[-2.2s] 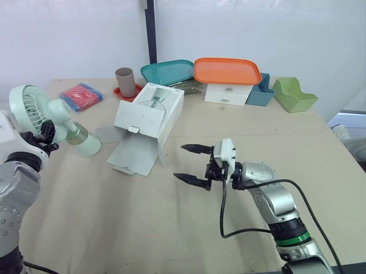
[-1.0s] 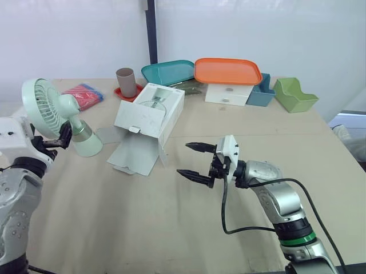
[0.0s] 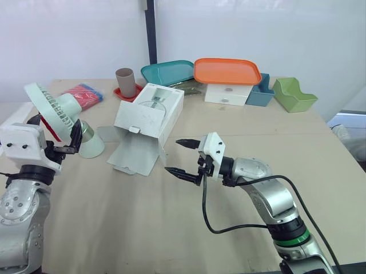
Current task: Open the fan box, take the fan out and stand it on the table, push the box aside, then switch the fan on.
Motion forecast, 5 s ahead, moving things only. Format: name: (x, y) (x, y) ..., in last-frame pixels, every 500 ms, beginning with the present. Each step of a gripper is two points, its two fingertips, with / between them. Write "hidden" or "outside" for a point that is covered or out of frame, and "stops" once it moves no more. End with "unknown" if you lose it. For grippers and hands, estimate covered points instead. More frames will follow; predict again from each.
white cardboard fan box: (149, 121) (149, 121) (149, 121) (148, 121) (145, 120) (151, 125) (160, 132) (161, 133) (162, 133) (162, 132) (166, 133)
left gripper: (41, 114)/(79, 119) (32, 118)/(72, 120) (67, 139)/(99, 147) (106, 157)/(128, 172) (123, 165)/(139, 185) (131, 165)/(145, 187) (136, 165)/(151, 186) (138, 164)/(153, 185) (139, 163)/(154, 185) stops
right gripper: (176, 141)/(165, 168) (177, 142)/(166, 168) (173, 137)/(160, 160) (165, 133)/(154, 150) (156, 134)/(151, 142) (173, 137)/(170, 143) (196, 141)/(194, 145) (197, 142)/(196, 144) (194, 141)/(192, 144) (190, 140)/(189, 143) (197, 140)/(196, 142)

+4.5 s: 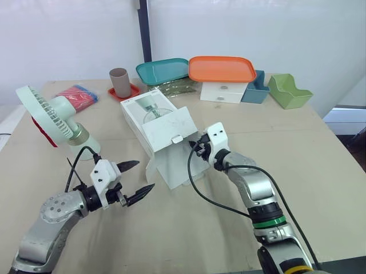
white cardboard fan box: (162, 132) (166, 133) (170, 134) (173, 134) (172, 133) (171, 133) (194, 133) (216, 133) (239, 136) (248, 137) (243, 131)
left gripper: (140, 162)/(155, 184) (141, 161)/(157, 184) (143, 161)/(158, 184) (144, 161)/(159, 184) (144, 162)/(159, 184) (144, 163)/(160, 184) (145, 163)/(160, 185) (147, 163)/(161, 185) (148, 162)/(162, 184) stops
right gripper: (190, 140)/(189, 143) (197, 140)/(196, 142) (204, 140)/(203, 142) (210, 140)/(208, 142) (206, 141)/(205, 143) (204, 139)/(202, 141) (227, 139)/(225, 141) (250, 139)/(248, 141) (272, 142)/(270, 144) (280, 142)/(278, 144) (277, 134)/(271, 140)

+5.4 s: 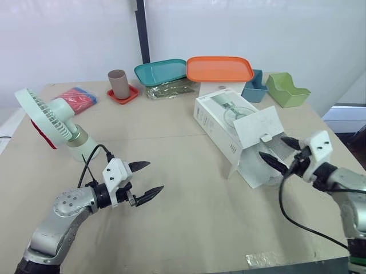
mint green desk fan: (57, 120) (57, 120) (57, 120) (57, 120) (57, 120) (57, 120) (57, 120) (58, 120) (59, 119) (60, 119) (94, 113)
left gripper: (150, 163)/(164, 186) (143, 157)/(159, 175) (119, 155)/(141, 165) (71, 158)/(101, 156) (39, 155)/(74, 147) (27, 147)/(63, 137) (35, 142)/(67, 132) (41, 136)/(68, 130) (44, 131)/(68, 127) (48, 125)/(67, 125) (73, 120)/(97, 121)
right gripper: (280, 138)/(259, 152) (229, 141)/(219, 164) (196, 140)/(193, 167) (190, 131)/(188, 158) (186, 129)/(183, 156) (186, 134)/(184, 161) (187, 136)/(185, 163) (188, 136)/(185, 164) (189, 136)/(185, 163) (190, 135)/(185, 163) (188, 132)/(183, 160)

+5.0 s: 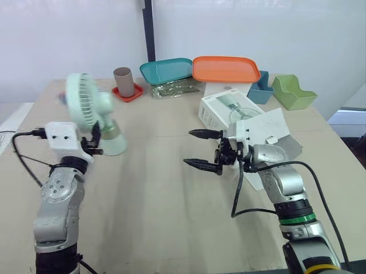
mint green desk fan: (94, 113) (164, 120) (171, 123) (175, 126) (176, 126) (177, 126) (176, 126) (173, 126) (174, 131) (174, 147) (176, 163)
left gripper: (73, 120)/(97, 121) (146, 121)/(161, 130) (154, 124)/(168, 134) (159, 127)/(170, 137) (160, 126)/(171, 136) (160, 127)/(172, 137) (159, 127)/(172, 139) (156, 129)/(172, 147) (140, 151)/(153, 172) (134, 163)/(146, 184) (149, 177)/(156, 191)
right gripper: (188, 132)/(183, 160) (192, 132)/(178, 156) (198, 136)/(182, 154) (193, 133)/(176, 150) (187, 133)/(177, 144) (186, 134)/(181, 139) (185, 134)/(181, 139) (182, 135)/(178, 140) (184, 139)/(181, 144) (184, 153)/(182, 160) (184, 167)/(183, 176)

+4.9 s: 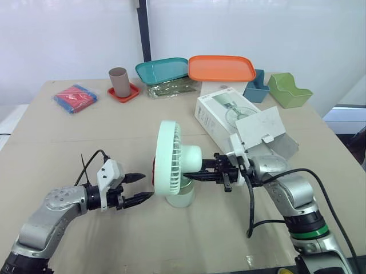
mint green desk fan: (176, 163) (177, 167) (177, 167) (178, 167) (178, 167) (178, 167) (178, 167) (179, 167) (166, 136) (163, 140) (161, 142)
left gripper: (146, 175)/(154, 193) (162, 182)/(163, 185) (171, 184)/(172, 187) (172, 185)/(173, 188) (174, 185)/(174, 188) (174, 184)/(174, 187) (174, 185)/(174, 188) (150, 186)/(151, 188) (146, 182)/(147, 184) stops
right gripper: (184, 167)/(183, 175) (184, 171)/(183, 179) (185, 171)/(184, 180) (185, 171)/(184, 180) (186, 171)/(185, 179) (186, 171)/(185, 180) (187, 171)/(186, 180) (186, 172)/(185, 180) (176, 143)/(174, 150) (173, 145)/(171, 151) (171, 146)/(169, 152)

